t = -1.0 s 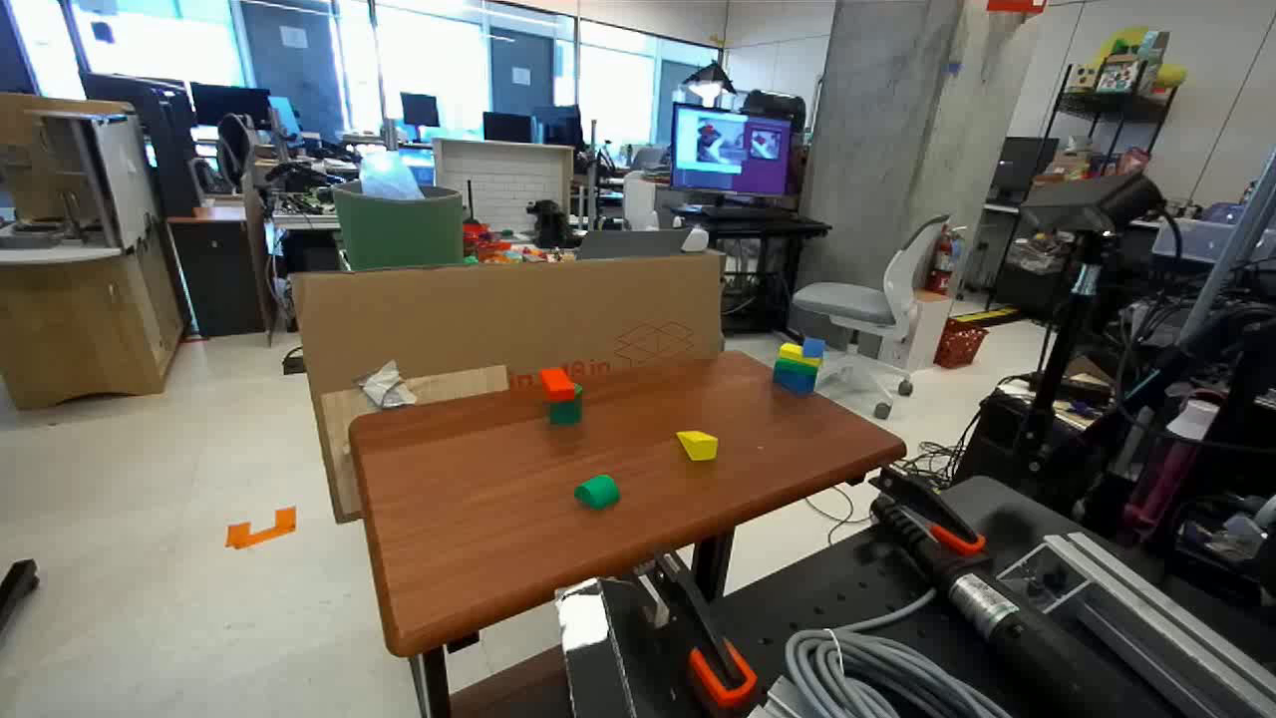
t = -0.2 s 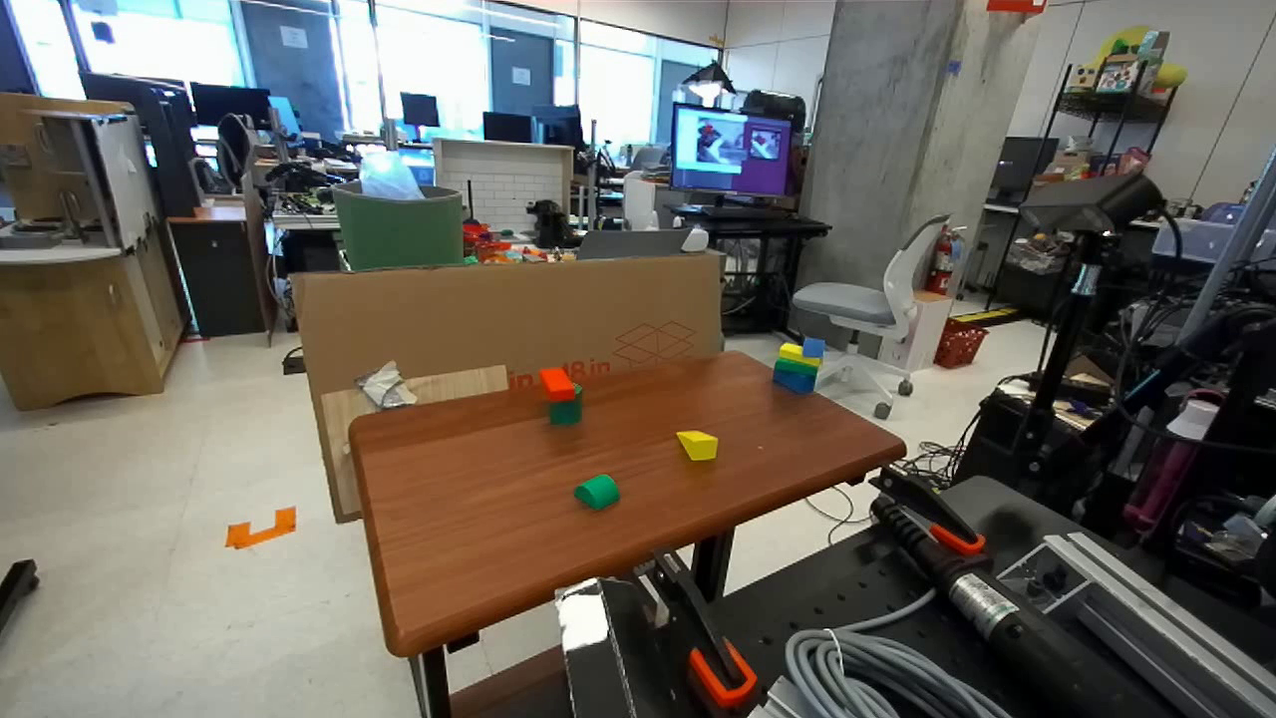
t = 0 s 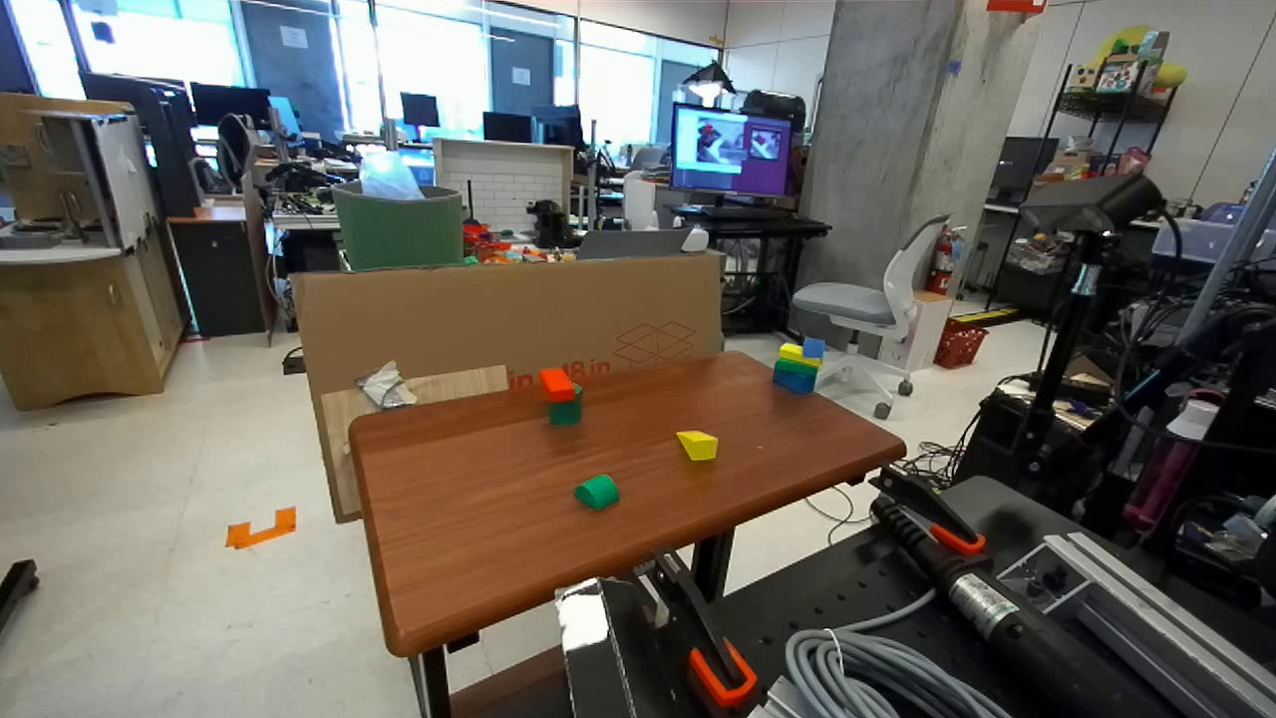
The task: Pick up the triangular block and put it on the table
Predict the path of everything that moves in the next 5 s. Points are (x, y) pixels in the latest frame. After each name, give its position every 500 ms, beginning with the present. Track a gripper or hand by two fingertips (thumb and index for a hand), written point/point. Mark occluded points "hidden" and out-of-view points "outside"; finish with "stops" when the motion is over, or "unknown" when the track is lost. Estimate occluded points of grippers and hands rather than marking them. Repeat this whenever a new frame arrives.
human hand: outside outside outside (1270, 431)/(1248, 461) (1248, 484)/(1233, 504) (1226, 520)/(1213, 542) (1216, 554)/(1202, 571) outside outside outside outside
gripper: outside outside outside (988, 43)/(904, 22) (925, 112)/(851, 99) (886, 171)/(818, 156) (882, 210)/(817, 198) (874, 252)/(809, 243) (864, 283)/(801, 276) (862, 314)/(801, 311) (865, 336)/(804, 338)

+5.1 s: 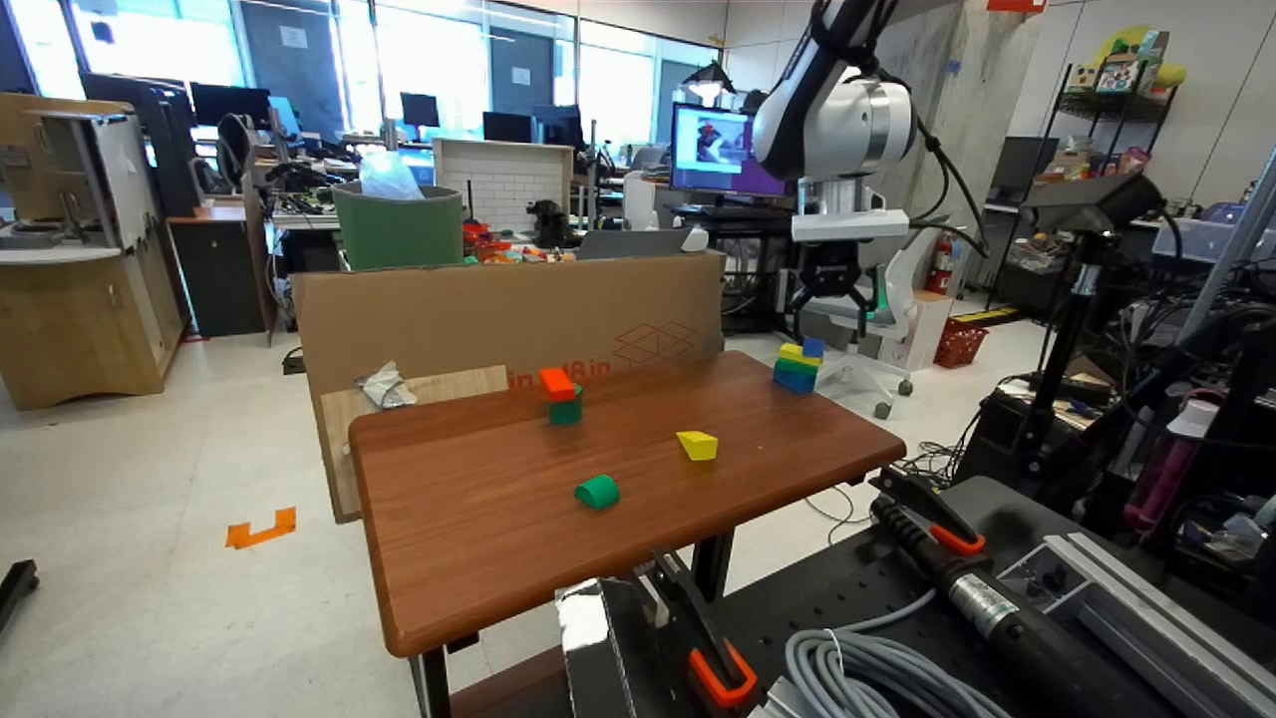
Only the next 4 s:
blue triangular block: (813, 347) (814, 347) (821, 349) (801, 341) (764, 339) (738, 364) (745, 376) (751, 388) (756, 397)
gripper: (861, 336)/(801, 339) (846, 344)/(804, 347) (835, 347)/(812, 349) (815, 338)/(792, 341) (775, 336)/(752, 340) (750, 364)/(728, 369) (767, 392)/(747, 399) (779, 374)/(740, 392) (776, 288)/(725, 304)

